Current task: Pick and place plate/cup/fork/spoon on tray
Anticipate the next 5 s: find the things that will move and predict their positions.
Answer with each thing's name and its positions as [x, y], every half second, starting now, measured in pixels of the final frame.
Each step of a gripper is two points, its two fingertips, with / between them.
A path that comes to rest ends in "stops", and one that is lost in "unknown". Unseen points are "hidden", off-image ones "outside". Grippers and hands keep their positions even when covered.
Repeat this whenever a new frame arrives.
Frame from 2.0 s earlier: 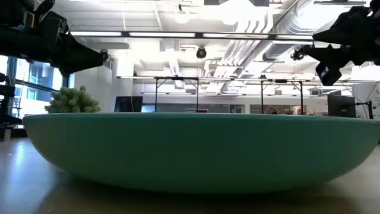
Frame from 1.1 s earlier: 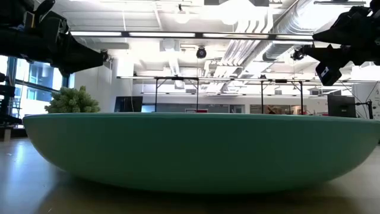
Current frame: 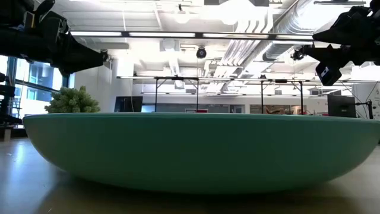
robot's left gripper: [104, 63]/[104, 58] [104, 63]/[104, 58] [104, 63]/[104, 58] [104, 63]/[104, 58] [105, 56]/[105, 50] [97, 16]/[96, 6] outside outside [169, 19]/[171, 7] [173, 51]/[175, 40] [171, 97]/[172, 91]

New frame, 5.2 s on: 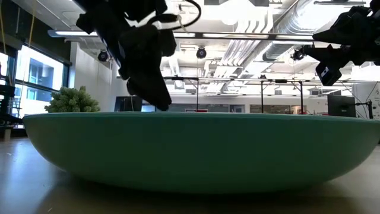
green plate: [204, 152] [204, 152] [196, 150] [189, 148] [205, 134] [258, 65] [232, 81] [206, 98] [192, 112] [195, 121] [195, 126]
robot's left gripper: [168, 110]/[170, 105] [161, 128]/[163, 125] [158, 139]/[160, 137] [159, 138]/[159, 137] [178, 119]/[178, 119] [206, 88]/[206, 88] [184, 96]/[184, 96] [171, 100]/[171, 100] [170, 107]/[171, 107] [170, 118]/[170, 118] [169, 123]/[169, 123]

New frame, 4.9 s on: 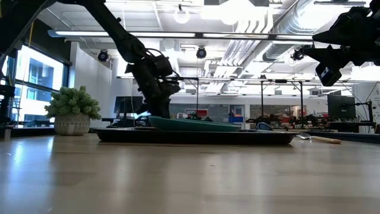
robot's left gripper: [170, 123]/[170, 123] [168, 124]/[169, 124] [167, 124]/[170, 123] [167, 124]/[171, 122] [168, 103]/[171, 101] [171, 66]/[174, 63] [180, 33]/[182, 29] [187, 24]/[189, 19] [181, 12]/[183, 5] [178, 6]/outside [178, 6]/outside
robot's right gripper: [313, 41]/[306, 51] [313, 41]/[306, 51] [313, 41]/[306, 51] [313, 41]/[306, 51] [313, 41]/[306, 51] [313, 41]/[306, 51] [310, 34]/[304, 45] outside/[311, 2] outside [317, 24]/[323, 30] [326, 62]/[335, 65]

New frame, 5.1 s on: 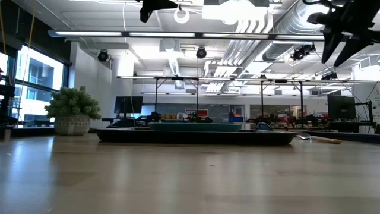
spoon with wooden handle: [319, 139] [319, 139] [319, 139] [319, 139] [319, 139] [319, 139] [319, 139] [319, 139] [321, 139] [316, 137] [300, 128]
robot's right gripper: [323, 64]/[333, 67] [308, 72]/[316, 74] [306, 84]/[314, 86] [305, 95]/[314, 95] [311, 109]/[319, 108] [320, 124]/[329, 123] [313, 131]/[321, 131] [316, 139]/[324, 138] [317, 140]/[322, 140] [319, 140]/[319, 140] [299, 128]/[299, 128]

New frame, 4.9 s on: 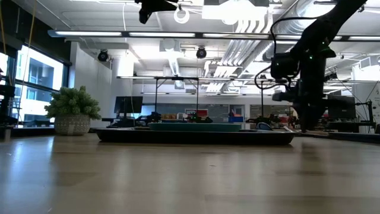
spoon with wooden handle: [306, 132] [277, 110] [257, 84] [249, 91] [248, 108] [250, 127] [251, 135] hidden hidden hidden hidden
robot's right gripper: [304, 131]/[304, 131] [273, 108]/[273, 108] [252, 82]/[252, 82] [246, 88]/[246, 88] [251, 115]/[251, 115] [251, 131]/[251, 131] [251, 136]/[251, 136] [250, 137]/[253, 137] [250, 137]/[256, 137] [251, 134]/[257, 135] [251, 132]/[257, 132]

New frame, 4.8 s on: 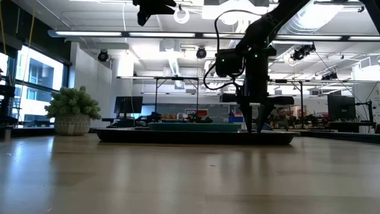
robot's left gripper: [175, 12]/[176, 6] [175, 12]/[176, 6] [175, 12]/[176, 6] [175, 12]/[176, 6] [175, 12]/[176, 6] [172, 8]/[173, 2] [132, 10]/[133, 4] outside outside outside outside
robot's right gripper: [251, 132]/[257, 133] [249, 132]/[255, 132] [249, 135]/[255, 135] [248, 135]/[254, 136] [250, 127]/[256, 127] [246, 100]/[252, 101] [247, 81]/[253, 83] [249, 82]/[254, 84] [253, 83]/[258, 85] stops

